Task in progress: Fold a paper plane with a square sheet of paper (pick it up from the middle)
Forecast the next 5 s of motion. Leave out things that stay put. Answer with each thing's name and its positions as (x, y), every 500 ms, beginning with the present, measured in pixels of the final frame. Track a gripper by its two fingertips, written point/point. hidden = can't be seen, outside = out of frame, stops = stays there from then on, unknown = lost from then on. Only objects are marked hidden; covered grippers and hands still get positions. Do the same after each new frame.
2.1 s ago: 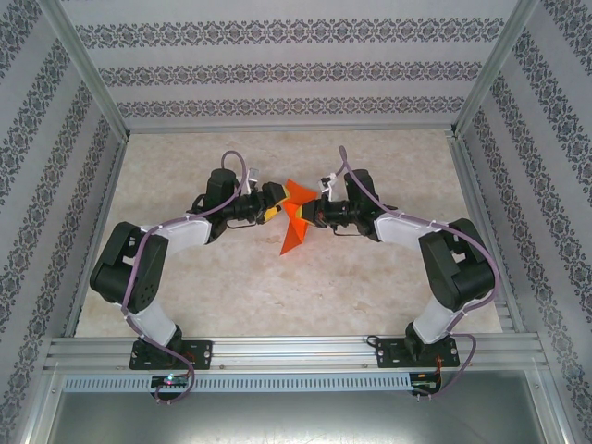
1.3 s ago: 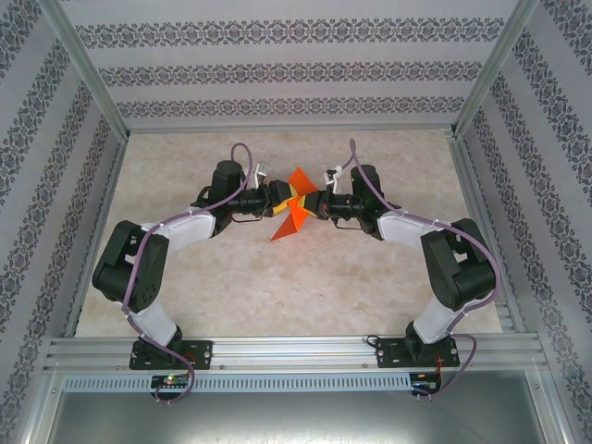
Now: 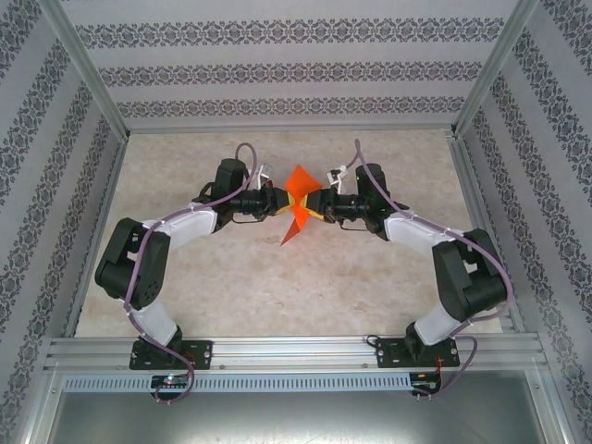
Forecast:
orange paper sheet: (301, 199) (293, 211) (298, 203) (299, 197) (299, 195) (309, 198) (329, 211) (350, 225) (319, 232) (311, 232) (311, 231)
robot's left gripper: (294, 203)/(295, 203) (296, 200)/(296, 200) (296, 199)/(296, 199) (297, 197)/(297, 196) (297, 197)/(297, 196) (296, 199)/(299, 196) (287, 204)/(296, 196) (263, 212)/(274, 203) (246, 228)/(259, 219) (244, 240)/(257, 231) (290, 221)/(298, 218)
robot's right gripper: (301, 204)/(305, 208) (300, 209)/(306, 217) (302, 212)/(308, 223) (298, 206)/(300, 218) (302, 205)/(303, 212) (306, 212)/(306, 212) (331, 211)/(331, 211) (357, 229)/(357, 229) (311, 248)/(317, 244) (298, 245)/(310, 242) (326, 237)/(339, 238)

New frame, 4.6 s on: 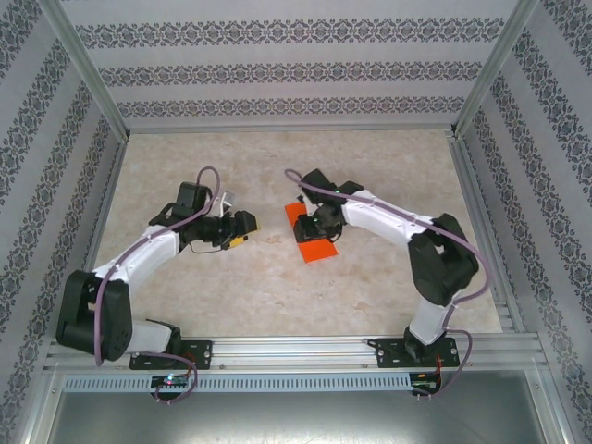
robot's left gripper: (248, 237)/(260, 229) (298, 222)/(304, 220) (304, 237)/(307, 237) (302, 239)/(303, 239) (302, 239)/(303, 239) (302, 239)/(303, 239) (302, 239)/(303, 239) (304, 240)/(305, 240) (302, 240)/(306, 239) (299, 225)/(305, 224) (299, 226)/(303, 225)
robot's right gripper: (301, 238)/(314, 236) (329, 238)/(343, 240) (334, 243)/(347, 247) (329, 246)/(340, 249) (320, 245)/(330, 249) (321, 241)/(324, 242) (317, 237)/(317, 237) (312, 238)/(312, 239) stops

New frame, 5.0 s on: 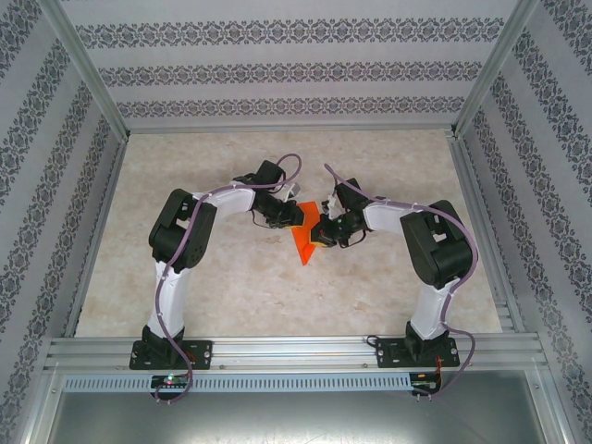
robot's left gripper: (299, 226)/(303, 225) (297, 229)/(301, 228) (297, 229)/(301, 228) (298, 229)/(302, 229) (298, 229)/(302, 229) (297, 229)/(303, 227) (291, 215)/(299, 213) (292, 224)/(296, 223) (298, 238)/(301, 238) stops
robot's right gripper: (310, 242)/(311, 242) (308, 240)/(308, 240) (308, 239)/(308, 239) (308, 241)/(309, 241) (306, 241)/(309, 242) (301, 238)/(309, 242) (299, 237)/(309, 242) (304, 241)/(308, 243) stops

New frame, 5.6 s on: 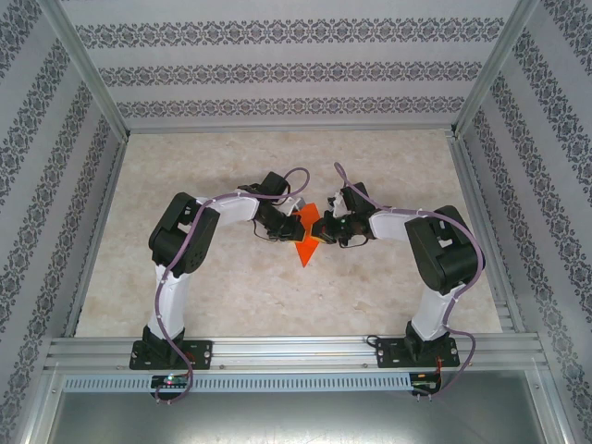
robot's right gripper: (311, 235)/(311, 236) (312, 237)/(312, 237) (320, 233)/(321, 233) (333, 228)/(333, 228) (309, 241)/(309, 241) (307, 247)/(307, 247) (304, 255)/(304, 255) (300, 254)/(300, 254) (298, 262)/(298, 262) (298, 269)/(298, 269) (302, 258)/(302, 258)

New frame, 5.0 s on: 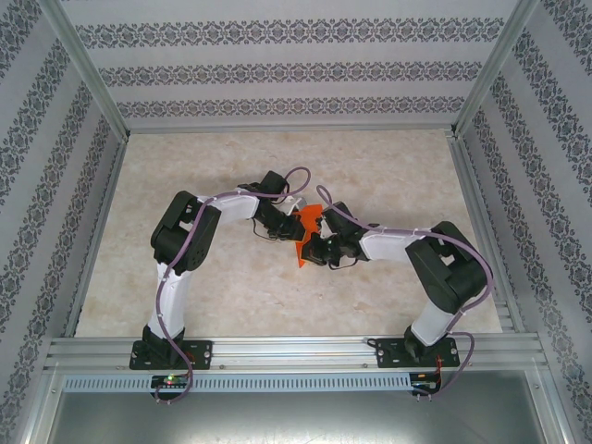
robot's right gripper: (302, 258)/(302, 258) (301, 265)/(301, 265) (316, 244)/(317, 245) (324, 227)/(330, 231) (323, 229)/(329, 234) (318, 228)/(323, 231) (314, 232)/(316, 233) (318, 236)/(318, 236) (319, 236)/(319, 236) (318, 237)/(318, 237) (311, 233)/(314, 235)

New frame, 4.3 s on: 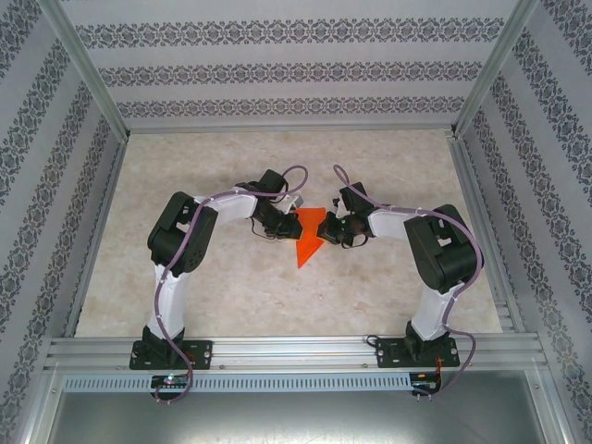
robot's right gripper: (318, 236)/(318, 236) (315, 234)/(318, 235) (309, 235)/(311, 236) (306, 234)/(308, 236) (307, 234)/(310, 236) (308, 235)/(309, 236) (306, 236)/(306, 236) stops

